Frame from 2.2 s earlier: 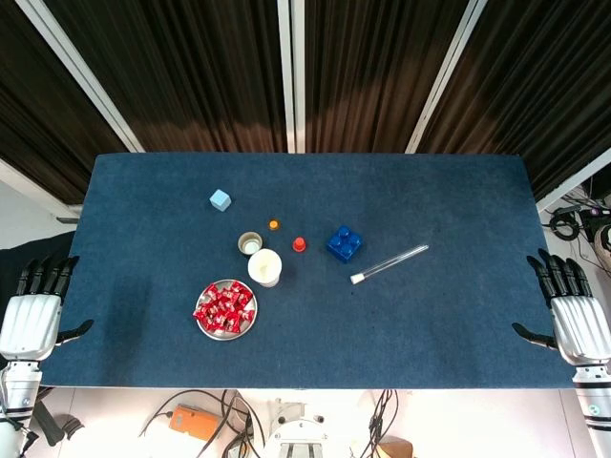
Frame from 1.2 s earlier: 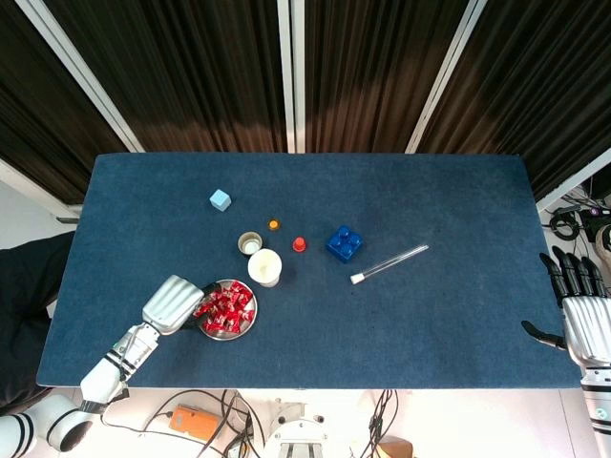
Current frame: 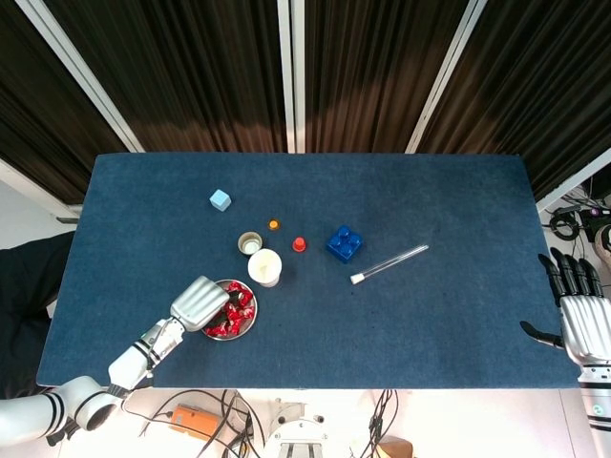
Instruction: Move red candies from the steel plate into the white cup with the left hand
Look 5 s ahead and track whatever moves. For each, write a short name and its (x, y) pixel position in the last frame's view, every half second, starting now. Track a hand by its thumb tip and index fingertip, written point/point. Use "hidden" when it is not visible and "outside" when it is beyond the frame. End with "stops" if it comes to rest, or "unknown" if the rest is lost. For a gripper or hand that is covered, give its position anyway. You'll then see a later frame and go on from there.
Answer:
red wrapped candy: (229, 307) (223, 300) (240, 274) (261, 266) (267, 271) stops
red wrapped candy: hidden (226, 298) (226, 298) (226, 298) (226, 298) (226, 298) (226, 299) (224, 300) (242, 276) (258, 260) (264, 268)
left robot hand: (226, 318)/(237, 297) (230, 304)/(237, 287) (241, 277)/(248, 260) (245, 267)/(255, 243) (223, 283)/(233, 255) (208, 301)/(219, 276) (216, 308)/(230, 285) (216, 308)/(228, 288) (234, 284)/(243, 263) (252, 269)/(260, 247) (254, 265)/(261, 243)

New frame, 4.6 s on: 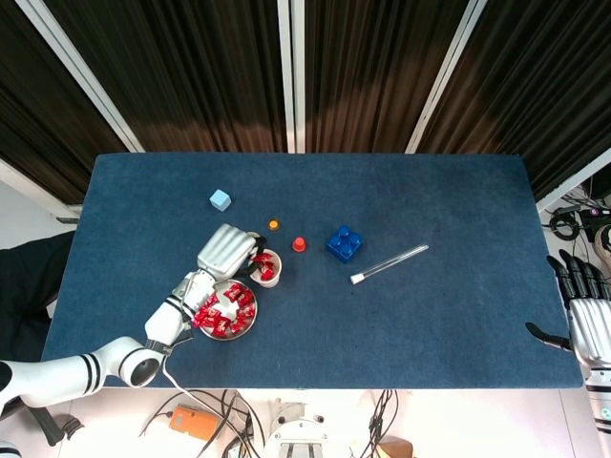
red wrapped candy: (261, 258) (264, 271) stops
red wrapped candy: (210, 299) (209, 297) (209, 296) (209, 296) (210, 298) (214, 298) (228, 281) (253, 269) (261, 262) (262, 269) (263, 272)
left robot hand: (256, 266)/(264, 244) (253, 265)/(261, 243) (235, 263)/(243, 239) (199, 302)/(207, 276) (205, 305)/(221, 281) (209, 304)/(222, 286) (224, 289)/(235, 271) (250, 278)/(260, 258) (259, 271)/(268, 250) (247, 270)/(257, 240) (207, 299)/(217, 268)

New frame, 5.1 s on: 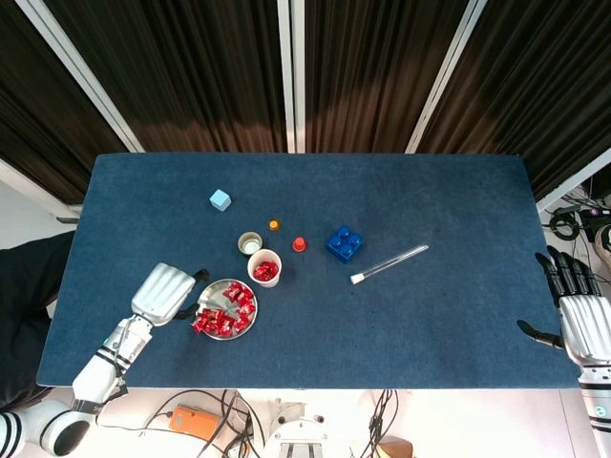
red wrapped candy: (200, 324) (200, 324) (200, 324) (199, 324) (197, 324) (209, 307) (242, 276) (262, 267) stops
left robot hand: (198, 306)/(207, 276) (193, 323)/(204, 299) (192, 331)/(204, 308) (191, 331)/(203, 308) (191, 330)/(203, 309) (210, 315)/(218, 296) (235, 283)/(242, 264) (248, 269)/(256, 249) (227, 275)/(233, 252) (208, 309)/(219, 281) (206, 321)/(218, 295)
right robot hand: (517, 321)/(536, 253) (517, 321)/(535, 254) (516, 322)/(535, 254) (512, 324)/(527, 257) (509, 326)/(521, 259) (513, 326)/(528, 259) (520, 325)/(537, 257) stops

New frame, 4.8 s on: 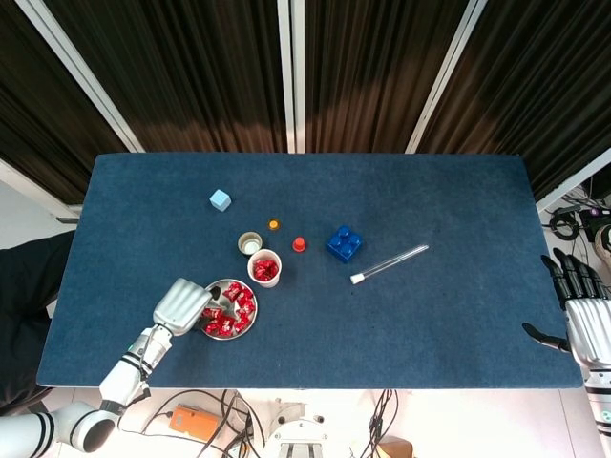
red wrapped candy: (212, 314) (214, 313) (216, 308) (238, 286) (261, 265) (267, 269) stops
left robot hand: (204, 321)/(219, 293) (209, 321)/(217, 297) (218, 315)/(218, 294) (238, 293)/(240, 272) (252, 272)/(258, 249) (228, 280)/(235, 250) (224, 302)/(230, 276) (237, 306)/(242, 283) (241, 305)/(244, 283) (242, 304)/(245, 284) (231, 298)/(234, 280)

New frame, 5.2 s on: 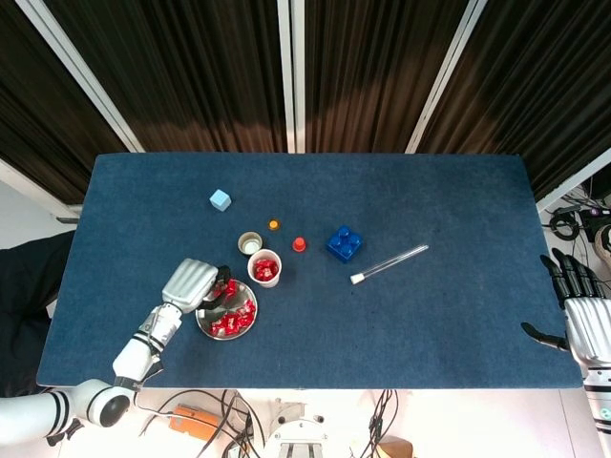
red wrapped candy: (219, 289) (257, 267) (261, 265) (260, 271) stops
red wrapped candy: (229, 288) (226, 296) (226, 295) (226, 295) (227, 294) (227, 296) (227, 289) (250, 265) (263, 261) stops
left robot hand: (224, 295)/(227, 277) (252, 276)/(257, 256) (250, 274)/(253, 251) (208, 286)/(208, 263) (225, 305)/(226, 281) (229, 304)/(231, 284) (230, 297)/(230, 278) (249, 274)/(251, 254) (246, 272)/(248, 249) (169, 283)/(163, 244) (122, 289)/(113, 240)
right robot hand: (521, 323)/(540, 256) (523, 325)/(544, 258) (526, 325)/(547, 258) (521, 323)/(540, 255) (520, 323)/(538, 256) (521, 323)/(540, 256) (521, 323)/(540, 255) (522, 323)/(542, 255) (527, 322)/(548, 255) (530, 321)/(552, 254) (533, 321)/(555, 253)

